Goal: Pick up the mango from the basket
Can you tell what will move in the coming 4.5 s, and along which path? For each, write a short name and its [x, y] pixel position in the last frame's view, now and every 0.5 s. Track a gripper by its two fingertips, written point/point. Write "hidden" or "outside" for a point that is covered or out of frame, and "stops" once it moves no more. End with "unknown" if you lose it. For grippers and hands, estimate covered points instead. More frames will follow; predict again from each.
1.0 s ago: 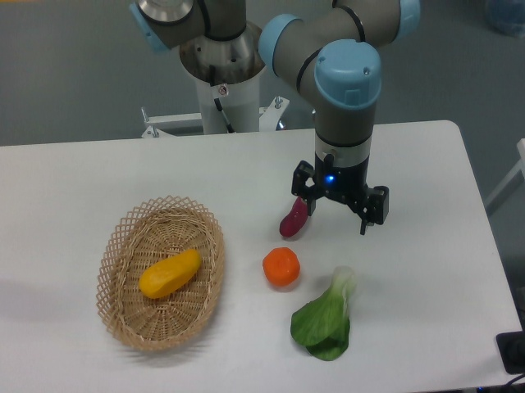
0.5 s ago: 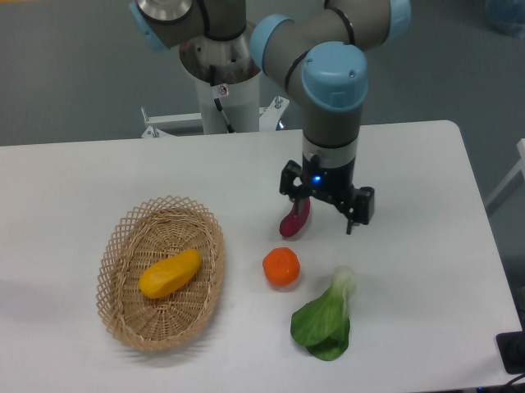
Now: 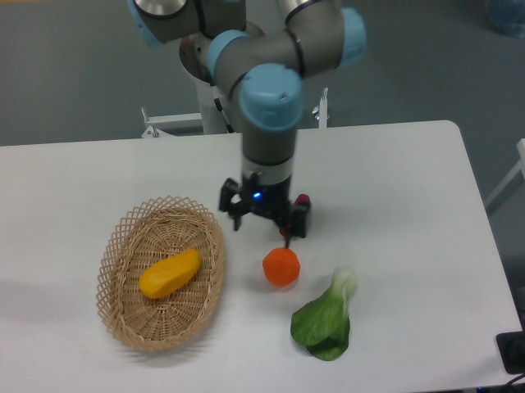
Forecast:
yellow mango: [170, 273] [170, 273] [170, 273] [170, 273] [170, 273] [173, 274] [179, 276] [202, 272] [282, 249] [345, 231]
gripper: [287, 240]/[240, 225] [234, 257]/[190, 242] [201, 271]/[161, 253] [192, 277]/[156, 254] [183, 280]/[151, 254] [180, 281]/[157, 264] [176, 280]/[159, 268] [208, 276]/[189, 265] [305, 253]/[283, 241] [373, 230]/[351, 217]

